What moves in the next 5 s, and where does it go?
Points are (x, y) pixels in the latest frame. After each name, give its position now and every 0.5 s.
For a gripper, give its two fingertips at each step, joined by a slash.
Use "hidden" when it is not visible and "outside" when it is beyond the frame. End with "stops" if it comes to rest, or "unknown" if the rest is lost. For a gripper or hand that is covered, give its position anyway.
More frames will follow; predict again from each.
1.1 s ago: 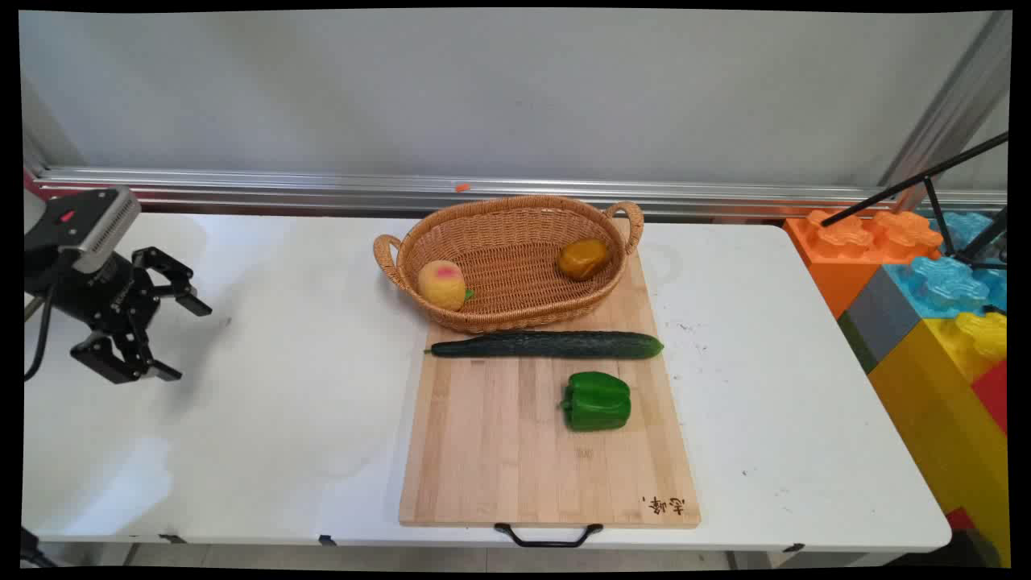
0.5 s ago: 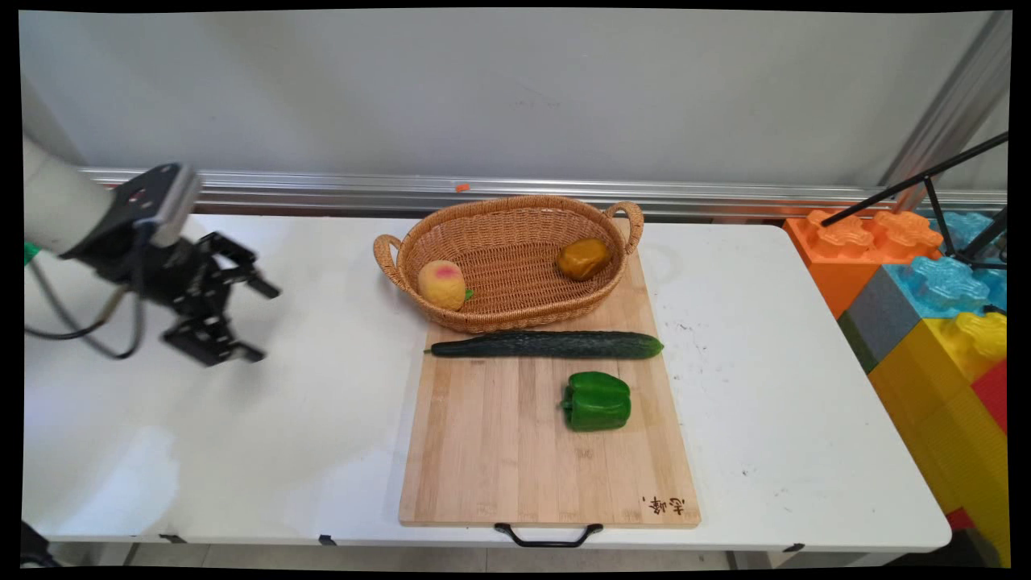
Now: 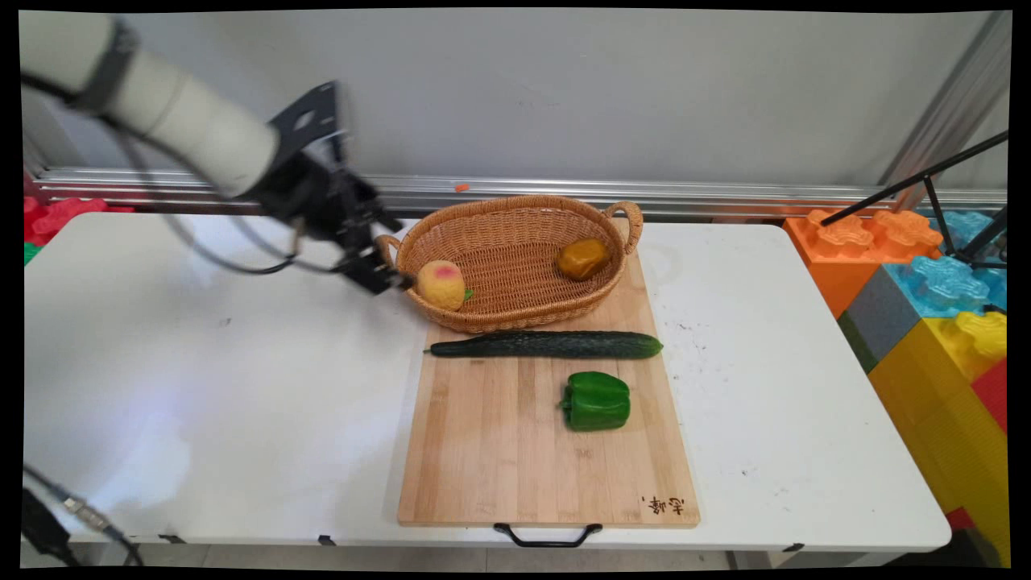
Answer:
yellow-brown potato: (583, 258) (583, 258) (583, 258) (583, 258) (585, 250) (586, 234) (584, 218) (548, 264) (510, 328) (494, 369) (490, 392)
robot gripper: (401, 227)/(411, 284) (491, 241)/(478, 255) (538, 245)/(533, 259) (574, 246)/(585, 270) (581, 242)/(592, 269) (580, 226)/(590, 254) (578, 210)/(588, 240) (539, 248)/(545, 289) (500, 306)/(506, 354) (487, 347)/(493, 394) (487, 371)/(490, 416)

